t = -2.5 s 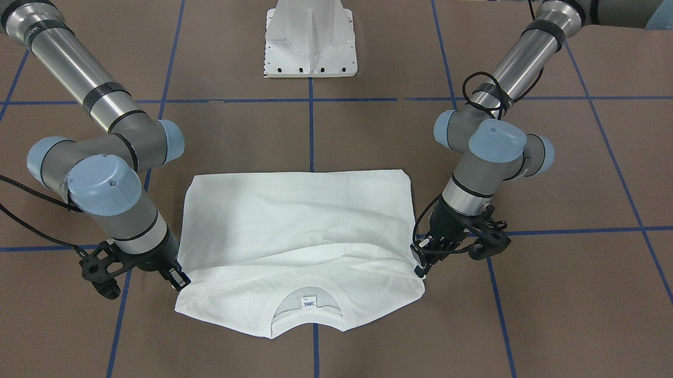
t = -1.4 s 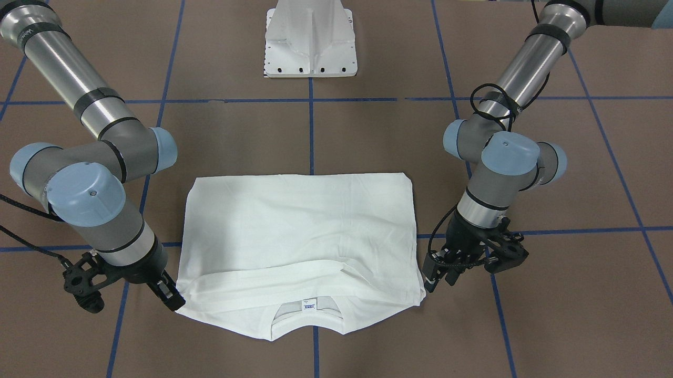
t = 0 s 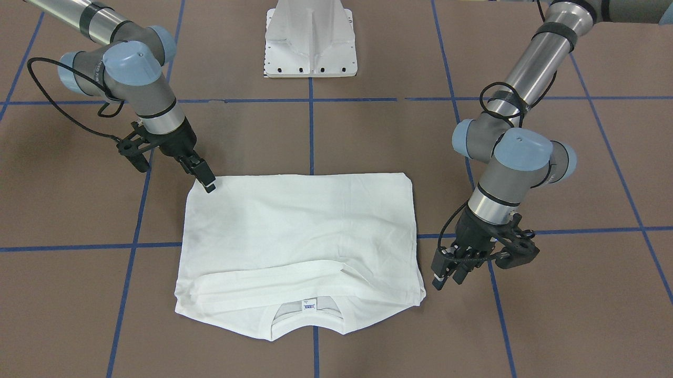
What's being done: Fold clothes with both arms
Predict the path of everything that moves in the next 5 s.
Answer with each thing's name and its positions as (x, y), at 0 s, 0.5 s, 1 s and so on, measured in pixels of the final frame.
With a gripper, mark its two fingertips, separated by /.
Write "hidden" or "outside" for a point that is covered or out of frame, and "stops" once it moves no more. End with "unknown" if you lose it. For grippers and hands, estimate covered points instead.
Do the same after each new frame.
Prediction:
white T-shirt: (301, 251) (295, 244) (289, 237) (283, 231) (268, 188) (256, 149) (256, 146) (266, 156) (276, 167) (286, 180) (296, 197)
robot's left gripper: (456, 283)/(437, 288) (453, 280)/(434, 284) (451, 254)/(433, 257) (416, 187)/(401, 190) (394, 146)/(379, 150) (379, 133)/(364, 139) (365, 135)/(351, 139) (364, 145)/(361, 146) (376, 163)/(376, 163) (381, 230)/(381, 230) (377, 279)/(375, 280)
robot's right gripper: (211, 190)/(192, 173) (213, 187)/(202, 178) (203, 181)/(203, 181) (208, 128)/(207, 127) (229, 72)/(228, 71) (233, 44)/(232, 43) (241, 48)/(223, 34) (237, 56)/(217, 38) (236, 59)/(216, 41) (234, 73)/(215, 55) (241, 96)/(223, 80)

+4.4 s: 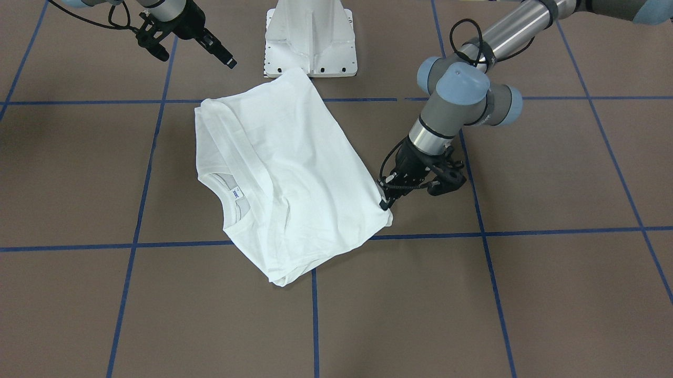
white T-shirt: (284, 175) (294, 193) (301, 205) stops
robot's left gripper: (383, 209)/(383, 209) (377, 275)/(376, 275) (393, 257)/(374, 262) (417, 233)/(398, 236) (423, 230)/(405, 233) (424, 230)/(406, 233) (426, 229)/(408, 232) (429, 223)/(411, 226) (428, 217)/(410, 219) stops
robot's right gripper: (234, 67)/(214, 49) (237, 90)/(219, 74) (256, 108)/(232, 95) (270, 106)/(236, 104) (270, 110)/(237, 114) (271, 116)/(240, 122) (268, 124)/(236, 129) (242, 128)/(209, 133) (225, 109)/(189, 110) (263, 107)/(232, 99) (261, 112)/(241, 97)

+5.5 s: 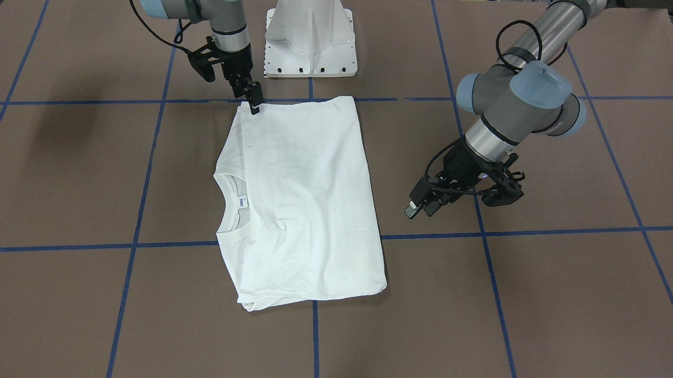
white T-shirt: (301, 205) (301, 205) (301, 205) (301, 205) (301, 204) (301, 204) (301, 203) (301, 202) (301, 201) (301, 198) (300, 177)
robot's left gripper: (426, 215)/(408, 216) (426, 215)/(408, 217) (427, 215)/(409, 217) (428, 215)/(410, 217) (407, 188)/(391, 191) (386, 132)/(372, 135) (363, 106)/(350, 111) (357, 99)/(345, 103) (351, 100)/(350, 101) (348, 92)/(347, 92) (341, 54)/(340, 54)
robot's right gripper: (253, 114)/(239, 100) (252, 115)/(241, 104) (249, 116)/(241, 108) (246, 114)/(243, 110) (247, 111)/(246, 110) (248, 106)/(247, 105) (250, 104)/(249, 103) (250, 103)/(249, 102) (250, 103)/(249, 102) (251, 99)/(251, 98) (250, 68)/(250, 67)

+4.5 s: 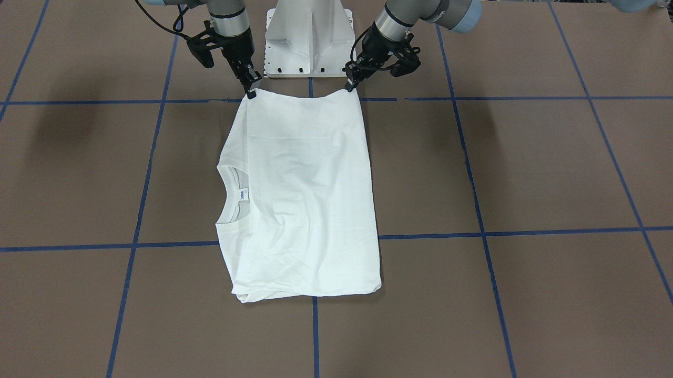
white T-shirt: (301, 197) (300, 177) (299, 157) (301, 174) (304, 188) (307, 203) (308, 209) (307, 212) stops
robot's left gripper: (348, 91)/(347, 91) (341, 53)/(340, 53) (340, 57)/(339, 57) (351, 120)/(351, 120) (360, 178)/(359, 178) (368, 216)/(367, 216) (389, 243)/(384, 245) (427, 259)/(406, 265) (482, 242)/(458, 239) (598, 217)/(570, 208) outside
robot's right gripper: (252, 98)/(251, 98) (250, 67)/(249, 66) (240, 78)/(239, 77) (243, 139)/(242, 138) (248, 193)/(247, 192) (251, 220)/(250, 219) (245, 247)/(238, 241) (198, 273)/(169, 251) (95, 263)/(57, 250) outside outside

